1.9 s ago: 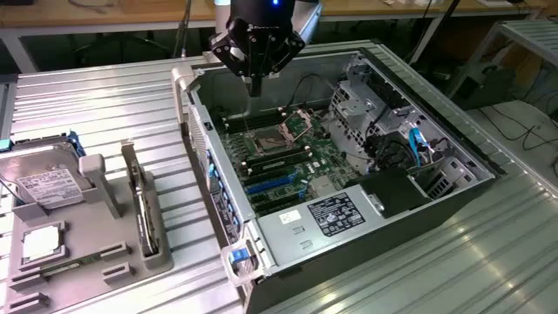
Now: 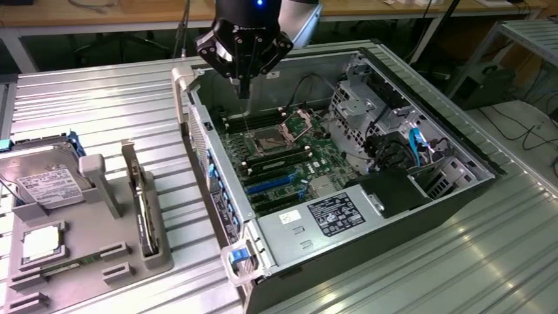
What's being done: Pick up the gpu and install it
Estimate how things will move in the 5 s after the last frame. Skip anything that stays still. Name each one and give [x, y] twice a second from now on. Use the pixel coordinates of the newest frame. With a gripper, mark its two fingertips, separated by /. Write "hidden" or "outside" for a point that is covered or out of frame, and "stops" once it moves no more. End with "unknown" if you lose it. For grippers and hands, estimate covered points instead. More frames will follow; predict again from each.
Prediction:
gripper: [243, 94]/[243, 94] [241, 95]/[241, 95] [228, 102]/[227, 102] [205, 110]/[205, 110] [202, 111]/[202, 111] [199, 112]/[199, 112] [197, 112]/[197, 112] [194, 113]/[194, 113] [191, 114]/[190, 114] [187, 115]/[187, 115] [183, 116]/[183, 116]

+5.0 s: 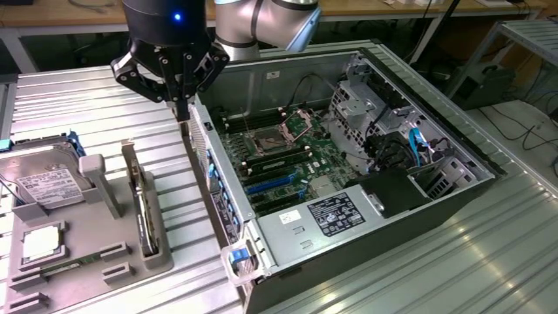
gripper: [183, 116]/[183, 116] [180, 117]/[180, 117] [178, 118]/[177, 118] [174, 119]/[174, 119] [170, 120]/[170, 121] [166, 122]/[166, 122] [162, 123]/[162, 124] [156, 125]/[156, 125] [143, 129]/[142, 129] [132, 132]/[132, 132] [124, 135]/[124, 135]

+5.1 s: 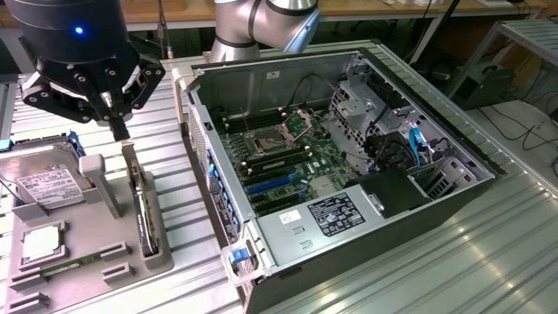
gripper: [123, 135]/[122, 135] [116, 138]/[115, 138] [109, 140]/[109, 140] [106, 141]/[106, 141] [106, 141]/[106, 141] [106, 141]/[106, 141] [114, 139]/[98, 143] [120, 137]/[91, 146] [122, 141]/[92, 150] stops

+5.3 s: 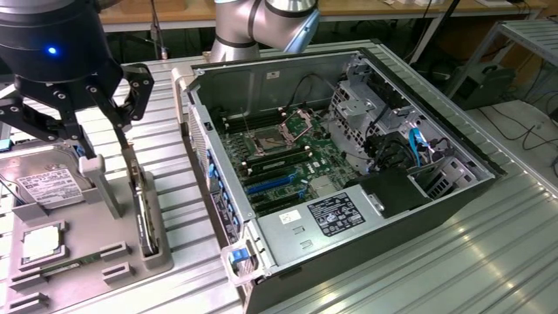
gripper: [123, 145]/[94, 153] [124, 146]/[94, 154] [124, 147]/[95, 155] [124, 148]/[95, 156] [125, 150]/[96, 158] [126, 151]/[97, 160] [127, 154]/[98, 162] [128, 156]/[100, 165] [129, 159]/[101, 167] [130, 161]/[102, 169] [131, 164]/[104, 172]

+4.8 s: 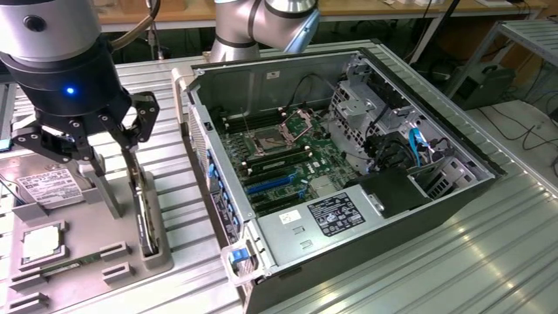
gripper: [130, 163]/[103, 171] [132, 165]/[105, 173] [133, 167]/[106, 175] [134, 169]/[107, 176] [135, 171]/[108, 178] [136, 173]/[109, 179] [137, 175]/[110, 181] [138, 177]/[112, 183] [138, 179]/[113, 185] [143, 179]/[109, 187] [144, 181]/[109, 189]

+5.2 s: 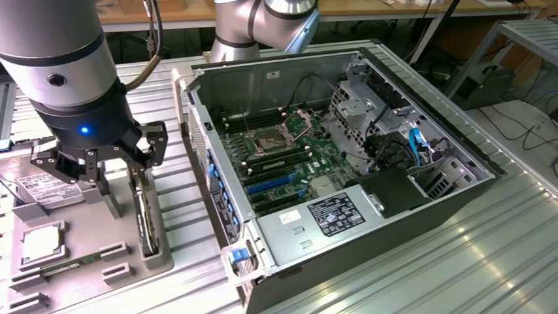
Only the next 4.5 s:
gripper: [145, 182]/[109, 190] [145, 184]/[110, 192] [146, 186]/[111, 194] [147, 188]/[113, 196] [149, 193]/[114, 201] [151, 197]/[117, 205] [152, 199]/[119, 208] [154, 201]/[120, 209] [156, 202]/[123, 210] [158, 203]/[125, 212]

